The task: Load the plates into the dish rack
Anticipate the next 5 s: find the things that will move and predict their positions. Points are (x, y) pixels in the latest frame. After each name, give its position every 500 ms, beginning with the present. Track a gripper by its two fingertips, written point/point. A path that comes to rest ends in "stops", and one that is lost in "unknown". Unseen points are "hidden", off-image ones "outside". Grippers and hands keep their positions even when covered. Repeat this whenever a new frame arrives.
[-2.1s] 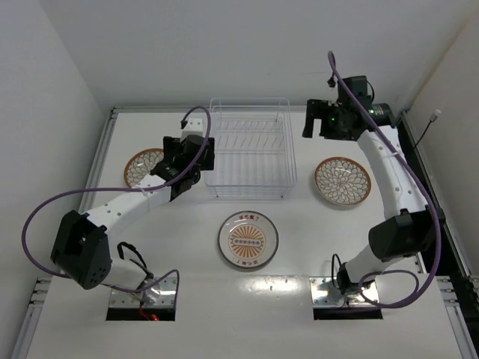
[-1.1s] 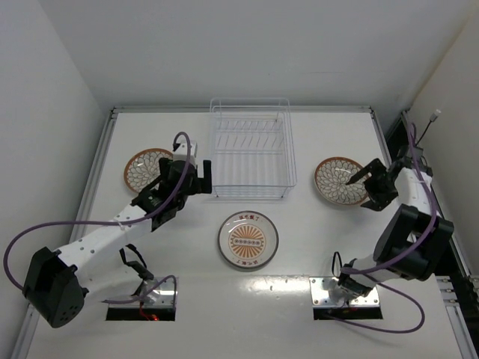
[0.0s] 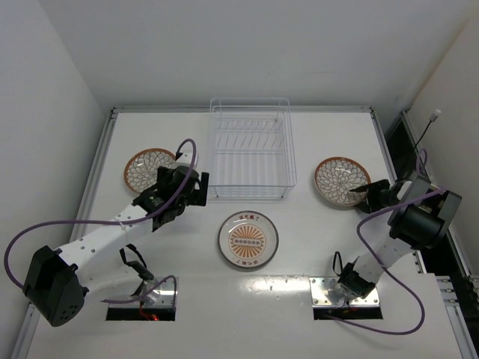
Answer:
brown-rimmed floral plate: (342, 181) (345, 136) (320, 91) (300, 102) (291, 122) (287, 120) (286, 119) (288, 114) (283, 114) (277, 120) (273, 124)
robot's right gripper: (351, 192)/(352, 201) (355, 182)/(355, 182) (338, 102)/(338, 102) (320, 119)/(320, 119) (306, 121)/(306, 121) (301, 118)/(302, 118) (301, 117)/(301, 117) (304, 112)/(304, 112) (292, 115)/(292, 115) (282, 126)/(283, 126) (265, 145)/(275, 145)

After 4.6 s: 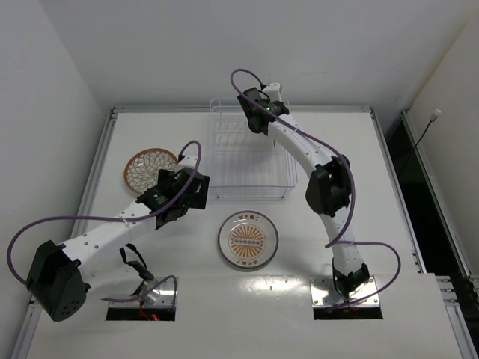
robot's left gripper: (172, 192)/(200, 196) (172, 192)/(199, 196) (168, 194)/(195, 197) (163, 194)/(190, 196) stops
robot's right gripper: (278, 128)/(281, 128) (266, 148)/(277, 149) (261, 128)/(282, 129) (243, 133)/(243, 133) (252, 116)/(252, 116) (257, 120)/(257, 120) (249, 115)/(249, 115) (258, 119)/(258, 119) (272, 115)/(272, 115) (268, 105)/(270, 105) (266, 145)/(281, 146)

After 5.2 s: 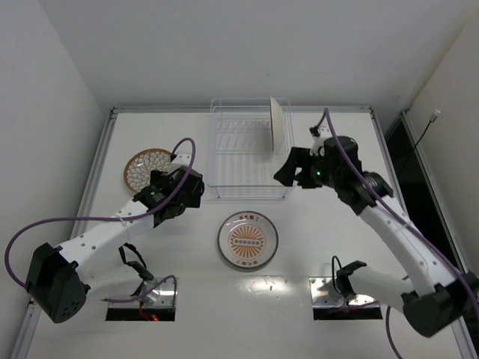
orange sunburst plate: (248, 239) (248, 239) (248, 239) (248, 239) (248, 239) (247, 237) (257, 236) (281, 182) (288, 144) hidden (266, 104)
robot's right gripper: (275, 177)/(291, 178) (279, 236)/(291, 243) (276, 242)/(287, 251) (271, 235)/(279, 241) (269, 237)/(277, 242) (272, 244)/(273, 244) (281, 242)/(281, 242) (303, 196)/(303, 196) (306, 155)/(306, 155) (275, 115)/(276, 115) (270, 107)/(271, 107)

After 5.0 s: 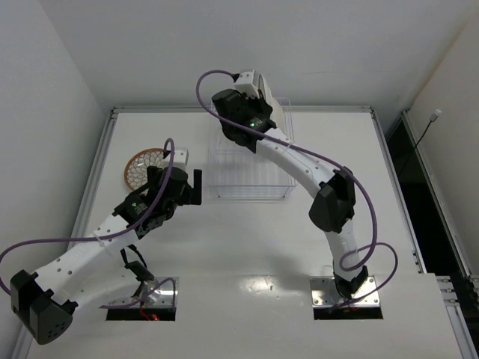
orange sunburst plate: (266, 104) (259, 114) (258, 119) (260, 124) (262, 125) stops
robot's left gripper: (170, 186)/(198, 189) (170, 186)/(198, 189) (170, 186)/(199, 189) (170, 186)/(198, 188) (165, 186)/(194, 187) (161, 187)/(190, 188) (161, 188)/(190, 189) (161, 188)/(190, 189) (154, 190)/(183, 189) (152, 170)/(178, 166) (164, 176)/(187, 174)
robot's right gripper: (270, 107)/(270, 107) (261, 115)/(261, 115) (259, 119)/(259, 119) (253, 132)/(267, 129) (262, 93)/(270, 93) (236, 122)/(236, 122) (251, 116)/(251, 116) (262, 113)/(262, 113) (265, 119)/(266, 119) (277, 164)/(279, 163) (278, 168)/(280, 168)

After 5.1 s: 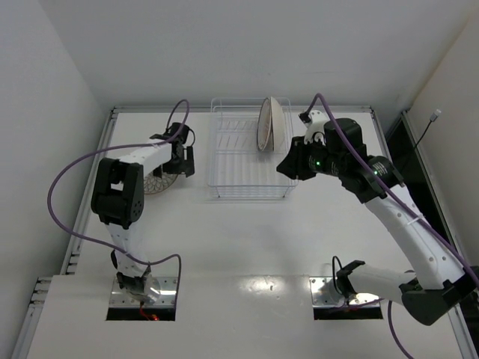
brown-rimmed floral plate: (151, 171) (148, 172) (148, 164) (167, 131) (215, 89) (249, 102) (255, 106) (251, 112) (247, 119) (250, 121) (252, 122)
robot's left gripper: (164, 177)/(186, 176) (166, 183)/(170, 183) (158, 185)/(159, 185) (179, 116)/(179, 116) (216, 77)/(217, 77) (252, 95)/(252, 95) (253, 93)/(253, 93) (252, 98)/(252, 98) (249, 107)/(249, 107) (252, 111)/(252, 110) (254, 113)/(255, 112)
robot's right gripper: (278, 169)/(280, 168) (280, 168)/(282, 167) (286, 172)/(288, 172) (292, 179)/(294, 179) (305, 182)/(307, 181) (312, 187)/(314, 186) (313, 188)/(315, 188) stops

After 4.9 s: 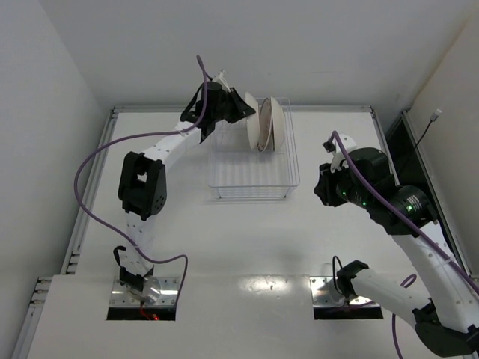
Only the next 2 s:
robot's left gripper: (255, 112)/(255, 112) (251, 122)/(260, 117) (250, 119)/(268, 111) (251, 122)/(267, 116) (239, 143)/(258, 145)
robot's right gripper: (315, 190)/(318, 189) (315, 191)/(318, 190) (314, 189)/(324, 185) (305, 190)/(330, 183) (306, 179)/(334, 173)

